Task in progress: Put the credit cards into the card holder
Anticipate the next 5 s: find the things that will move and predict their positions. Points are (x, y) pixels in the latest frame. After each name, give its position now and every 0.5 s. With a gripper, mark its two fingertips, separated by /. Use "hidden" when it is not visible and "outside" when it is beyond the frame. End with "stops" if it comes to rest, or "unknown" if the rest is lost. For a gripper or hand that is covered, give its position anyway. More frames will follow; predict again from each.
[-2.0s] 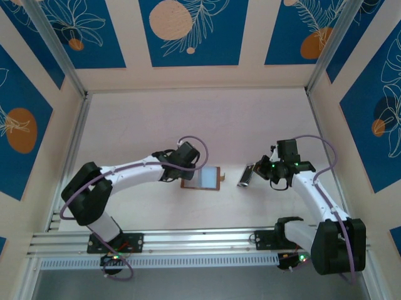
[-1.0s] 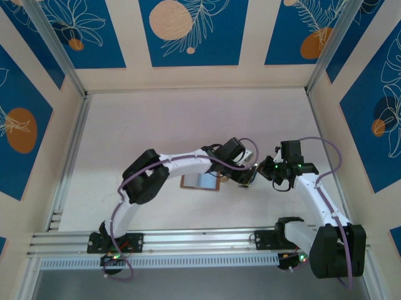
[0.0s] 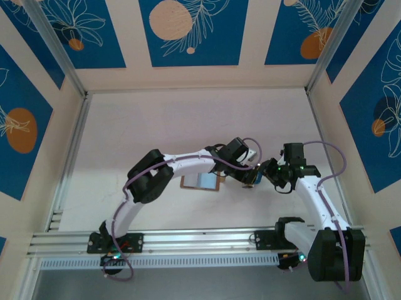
blue credit card: (258, 176) (258, 176) (259, 176) (263, 177) (240, 173) (218, 169) (200, 166) (200, 168) (201, 170) (201, 169) (199, 173)
robot's left gripper: (246, 176)/(253, 180) (247, 176)/(253, 180) (245, 176)/(252, 179) (243, 170)/(249, 173) (208, 163)/(215, 165) (184, 169)/(192, 170) (180, 172)/(188, 174) stops
robot's right gripper: (261, 170)/(266, 175) (260, 173)/(263, 176) (263, 174)/(263, 174) (267, 175)/(267, 175) (264, 171)/(264, 172) (216, 164)/(216, 164) (202, 165)/(202, 165) (203, 167)/(204, 167) (206, 168)/(206, 168) (205, 168)/(205, 168) (204, 176)/(204, 176)

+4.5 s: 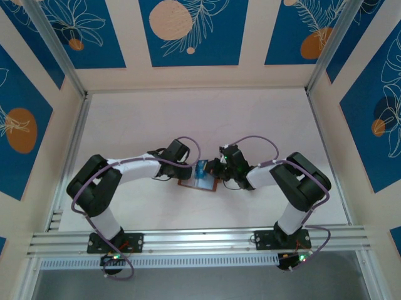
blue credit card: (201, 169) (199, 173) (197, 176) (197, 177) (197, 176) (196, 176) (195, 176) stops
robot's right gripper: (205, 168)/(205, 168) (204, 176)/(205, 176) (200, 177)/(200, 177) (200, 175)/(200, 175) (200, 174)/(200, 174) (199, 174)/(199, 174) (195, 173)/(197, 174) (196, 175)/(200, 177) (202, 176)/(204, 176) (205, 179)/(205, 179) (202, 179)/(202, 179)

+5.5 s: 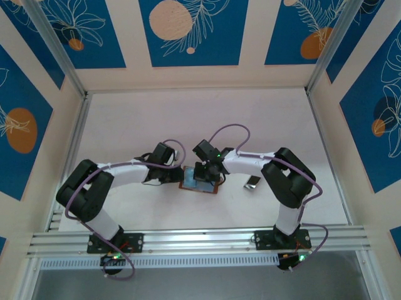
brown leather card holder: (200, 180) (200, 180) (199, 180) (198, 181) (195, 182) (192, 182) (190, 182) (189, 182) (196, 178) (202, 179) (204, 180)
blue credit card: (190, 178) (190, 178) (190, 178) (188, 179) (185, 181) (182, 183) hidden hidden hidden hidden hidden
robot's left gripper: (182, 178)/(183, 178) (179, 179)/(182, 178) (186, 171)/(189, 171) (186, 178)/(188, 178) (185, 178)/(189, 178) (182, 178)/(189, 179) (184, 183)/(195, 191) (182, 184)/(188, 188) (192, 183)/(192, 183) (201, 184)/(202, 184) (195, 185)/(196, 185)
robot's right gripper: (199, 179)/(199, 179) (203, 172)/(206, 172) (208, 174)/(211, 174) (203, 175)/(205, 175) (196, 174)/(198, 175) (191, 176)/(192, 177) (189, 177)/(190, 178) (188, 177)/(190, 178) (199, 170)/(203, 171) (215, 166)/(220, 167) (218, 174)/(218, 175)

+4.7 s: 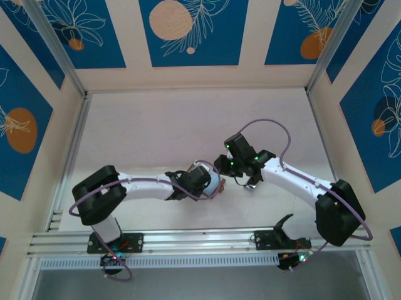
brown leather card holder: (204, 180) (204, 180) (205, 180) (205, 180) (205, 180) (206, 179) (206, 178) (204, 176) (203, 174) (201, 172) (200, 172)
robot's left gripper: (195, 185)/(196, 185) (195, 185)/(196, 185) (194, 183)/(198, 185) (181, 174)/(186, 175) (177, 169)/(184, 171) (197, 164)/(202, 166) (199, 172)/(201, 173) (195, 176)/(197, 177) (190, 165)/(193, 165) (189, 168)/(191, 169) (189, 168)/(191, 169)
robot's right gripper: (216, 168)/(220, 169) (217, 179)/(217, 179) (212, 178)/(212, 178) (213, 179)/(213, 179) (219, 177)/(219, 177) (217, 174)/(218, 174) (218, 194)/(218, 194) (221, 181)/(221, 181) (225, 177)/(225, 177) (252, 169)/(257, 172) (261, 176)/(266, 181)

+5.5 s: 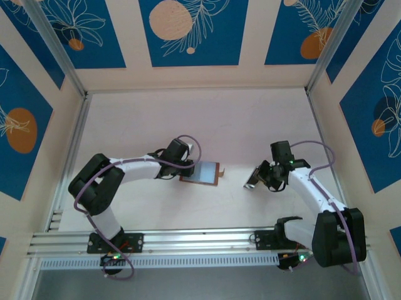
brown leather card holder: (200, 172) (200, 172) (200, 172) (199, 172) (195, 172) (192, 172) (189, 171) stops
black credit card: (255, 178) (253, 176) (253, 167) (230, 164) (205, 163) (197, 163) (195, 164) (193, 164) (189, 162) stops
robot's left gripper: (189, 168)/(192, 168) (190, 168)/(192, 168) (190, 168)/(192, 168) (188, 171)/(191, 171) (184, 170)/(187, 170) (179, 170)/(182, 170) (174, 169)/(178, 169) stops
robot's right gripper: (257, 177)/(260, 179) (255, 174)/(257, 175) (254, 173)/(254, 173) (232, 166)/(232, 166) (204, 164)/(204, 164) (197, 165)/(197, 165) (197, 166)/(197, 166) (194, 164)/(194, 164) (190, 163)/(190, 163) (189, 161)/(189, 161) (191, 164)/(191, 164)

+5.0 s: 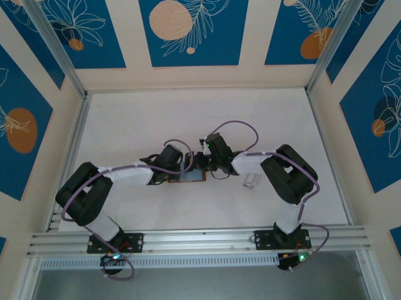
black credit card: (189, 162) (189, 163) (186, 165) (184, 168) (184, 171) (184, 171) (183, 171) (182, 170) stops
robot's left gripper: (172, 169)/(176, 170) (172, 169)/(175, 170) (171, 169)/(175, 169) (171, 169)/(175, 169) (171, 169)/(175, 169) (171, 169)/(175, 169) (170, 169)/(174, 170) (170, 173)/(174, 173) (161, 168)/(164, 168) stops
robot's right gripper: (191, 163)/(191, 163) (191, 165)/(191, 165) (188, 167)/(188, 167) (188, 170)/(188, 170) (188, 173)/(188, 173) (186, 174)/(186, 174) (186, 173)/(186, 173) (184, 171)/(184, 171) (183, 171)/(183, 171) (181, 171)/(184, 171) (183, 174)/(189, 174)

